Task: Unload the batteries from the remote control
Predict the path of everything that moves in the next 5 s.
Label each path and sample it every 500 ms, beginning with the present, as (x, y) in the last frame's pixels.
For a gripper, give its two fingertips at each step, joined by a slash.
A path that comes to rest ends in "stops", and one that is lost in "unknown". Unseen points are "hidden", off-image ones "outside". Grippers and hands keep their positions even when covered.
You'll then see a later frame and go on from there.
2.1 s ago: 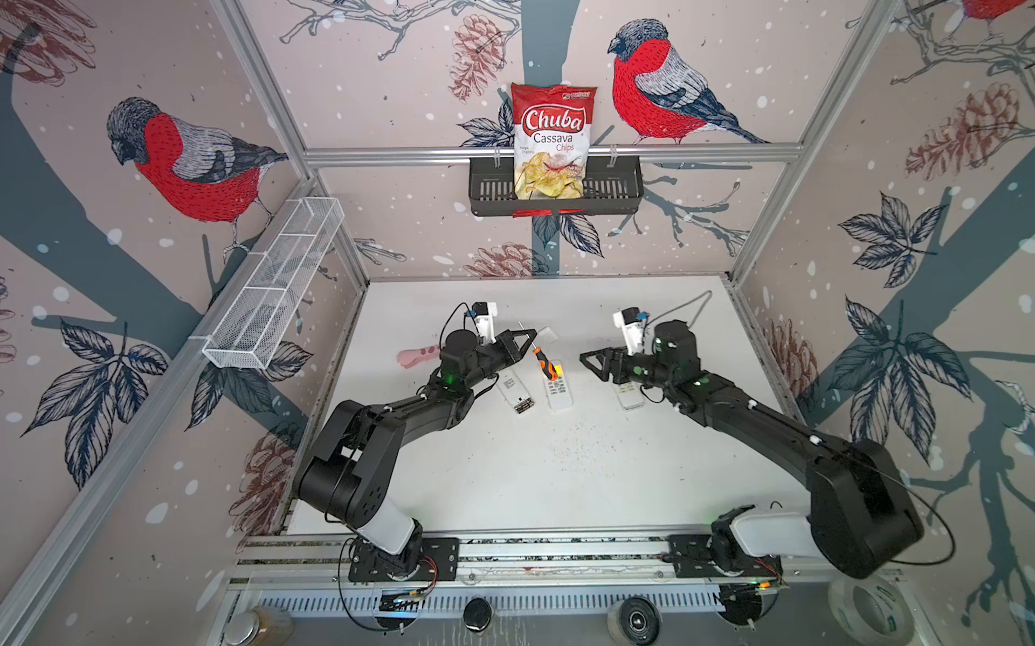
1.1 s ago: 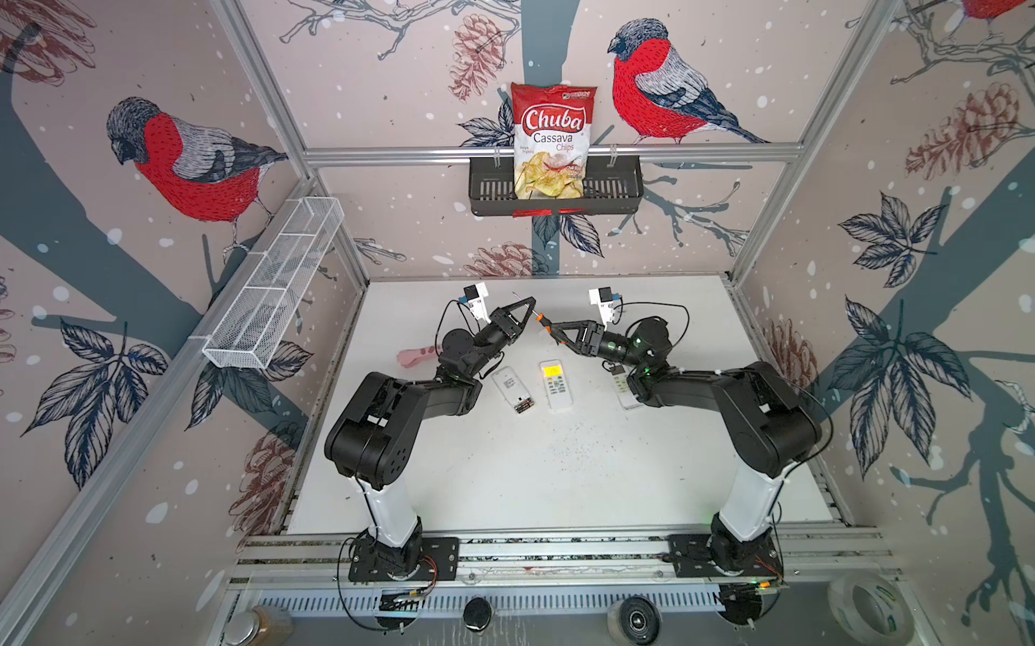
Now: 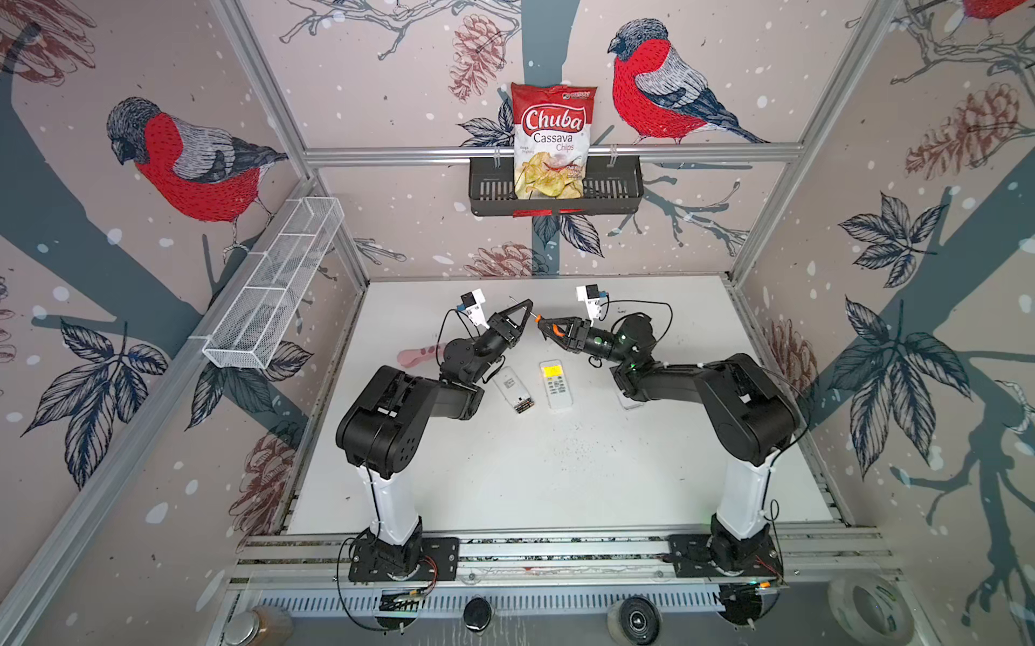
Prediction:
orange and black screwdriver: (545, 325) (552, 323) (563, 325) (575, 357) (566, 395) (558, 404) stops
robot's left gripper: (530, 302)/(530, 302) (530, 304)/(530, 303) (518, 308)/(523, 301) (488, 350)/(516, 340) (479, 381)/(513, 375) (481, 390)/(515, 387) (485, 389)/(517, 387) (487, 386)/(519, 384) (489, 385)/(520, 383) (493, 383)/(519, 381) (495, 389)/(509, 388)
robot's right gripper: (539, 323)/(539, 325) (540, 323)/(540, 324) (559, 321)/(560, 322) (575, 359)/(579, 359) (565, 403)/(571, 401) (553, 406)/(559, 404) (548, 411)/(554, 409) stops

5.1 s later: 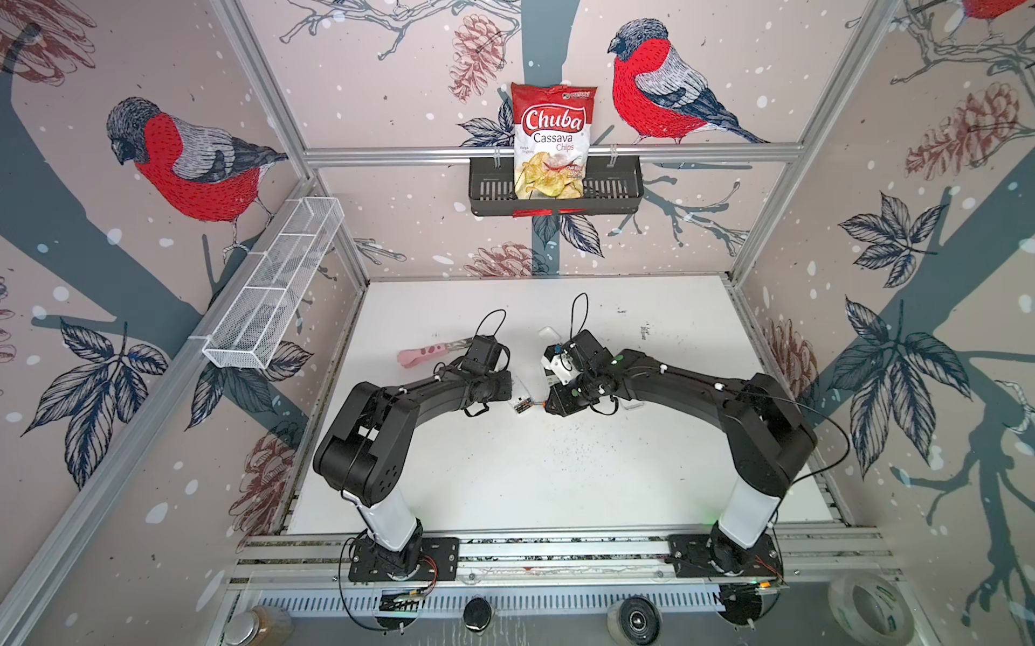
robot's left gripper: (498, 388)/(509, 387) (505, 378)/(514, 379) (511, 376)/(519, 376) stops

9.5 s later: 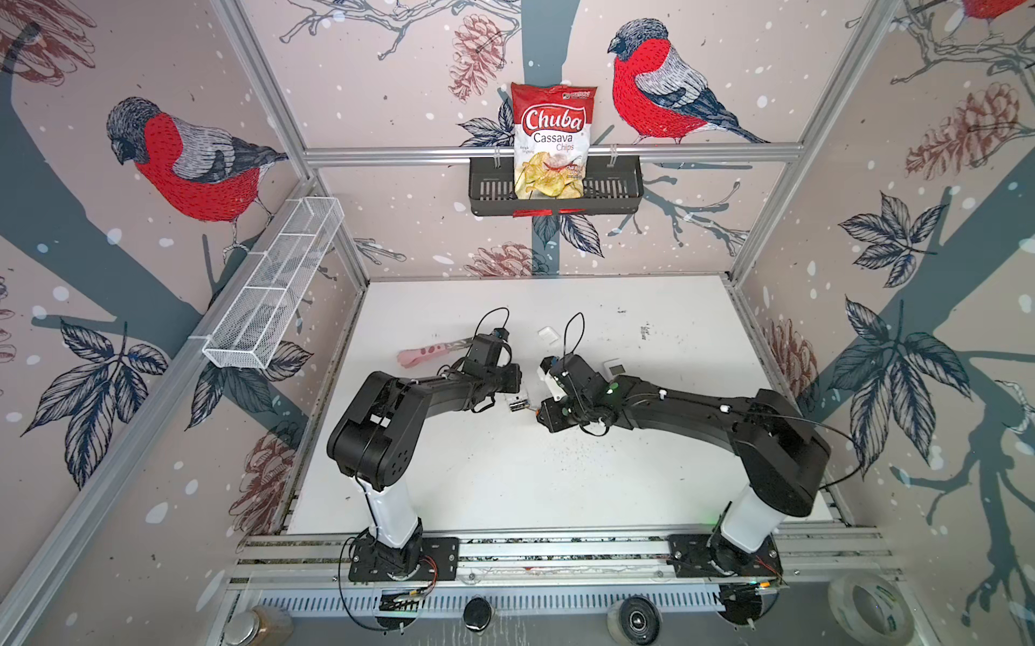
orange and black screwdriver: (547, 415) (545, 414) (543, 414) (541, 413) (544, 410) (548, 409) (545, 408) (537, 405) (543, 400) (577, 387) (606, 392)
small black battery: (517, 404) (517, 404) (517, 404) (517, 403) (519, 401) (523, 401) (534, 402) hidden hidden (539, 401) (539, 401)
small black battery: (519, 409) (519, 409) (519, 409) (519, 408) (519, 407) (519, 407) (515, 404) (499, 401) (476, 410) (451, 413) (440, 415)
robot's left gripper: (515, 378)/(520, 378) (515, 378)/(520, 378) (515, 378)/(521, 378) (516, 378)/(521, 378) (516, 378)/(521, 378) (516, 378)/(521, 378) (516, 378)/(521, 379) (516, 378)/(521, 379) (512, 379)/(517, 379) (494, 371)/(524, 370) (496, 372)/(527, 372)
robot's right gripper: (537, 419)/(544, 417) (538, 421)/(545, 419) (537, 422)/(544, 420) (534, 418)/(541, 416) (537, 416)/(544, 414) (541, 413)/(548, 411) (538, 415)/(545, 414) (527, 408)/(532, 407) (528, 409)/(534, 407) (578, 379)/(584, 380) (602, 392)/(610, 393)

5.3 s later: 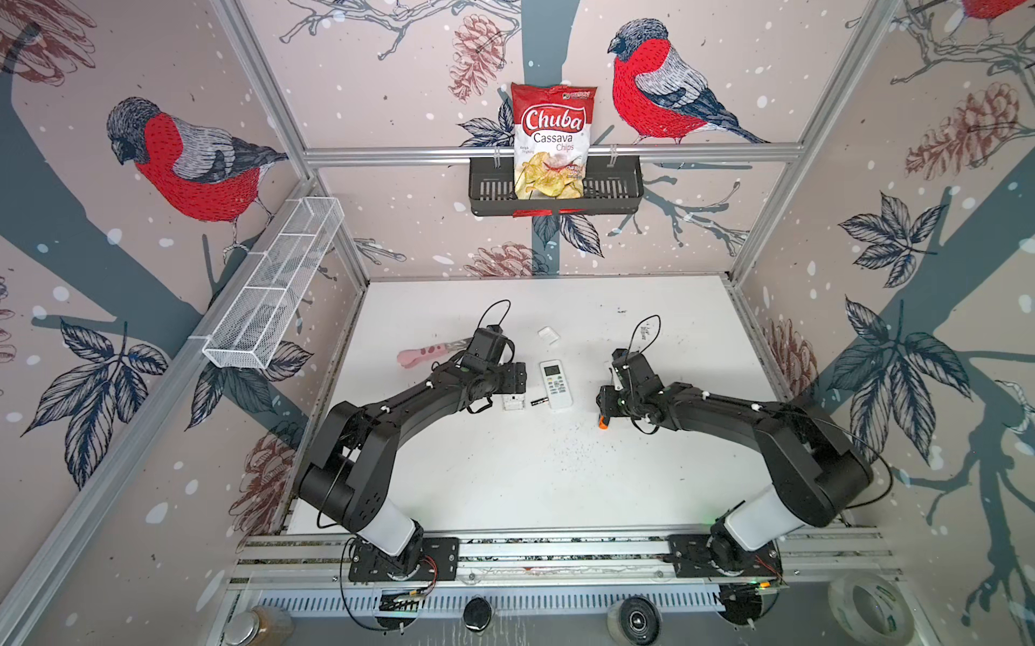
white remote with backlit display: (556, 384) (556, 384) (556, 384) (556, 384) (556, 381) (563, 367) (564, 336) (579, 315) stops
robot's left gripper: (494, 377)/(526, 377) (528, 367)/(559, 369) (541, 373)/(570, 372) (542, 374)/(567, 374) (546, 372)/(565, 371) (557, 352)/(576, 351) (566, 322)/(577, 318) (582, 299)/(586, 295) stops
robot's right gripper: (597, 400)/(613, 400) (601, 388)/(622, 388) (614, 375)/(640, 379) (612, 377)/(637, 381) (612, 374)/(639, 378) (621, 360)/(648, 365) (611, 343)/(626, 342) (590, 324)/(602, 323) (579, 312)/(589, 313) (575, 311)/(580, 312) (574, 310)/(576, 312)

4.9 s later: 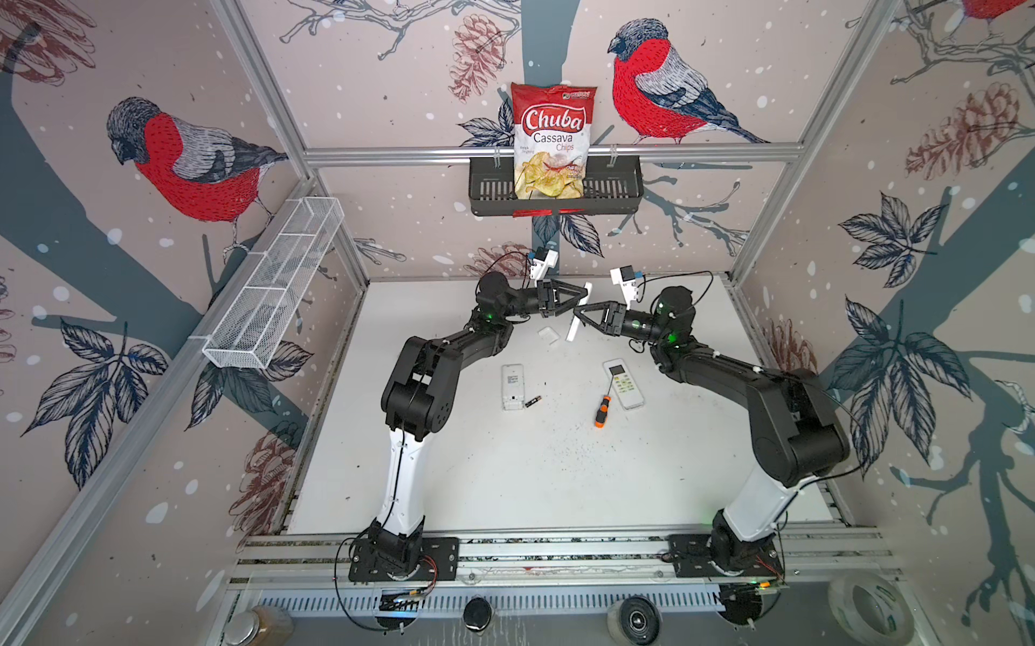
white remote with backlit display: (579, 312) (579, 312) (579, 312) (591, 306) (604, 303) (598, 308) (589, 310) stops
robot's left gripper: (587, 297)/(587, 292) (586, 297)/(586, 292) (583, 297)/(584, 289) (534, 280)/(549, 280) (546, 340)/(577, 350) (556, 325)/(586, 332) (563, 322)/(590, 328) (565, 319)/(583, 322) (567, 322)/(581, 324) (571, 317)/(586, 320) (578, 321)/(585, 322)
robot's right gripper: (574, 310)/(576, 312) (574, 310)/(575, 312) (574, 309)/(575, 312) (587, 300)/(590, 306) (603, 296)/(609, 311) (595, 301)/(601, 315) (584, 302)/(591, 316) stops

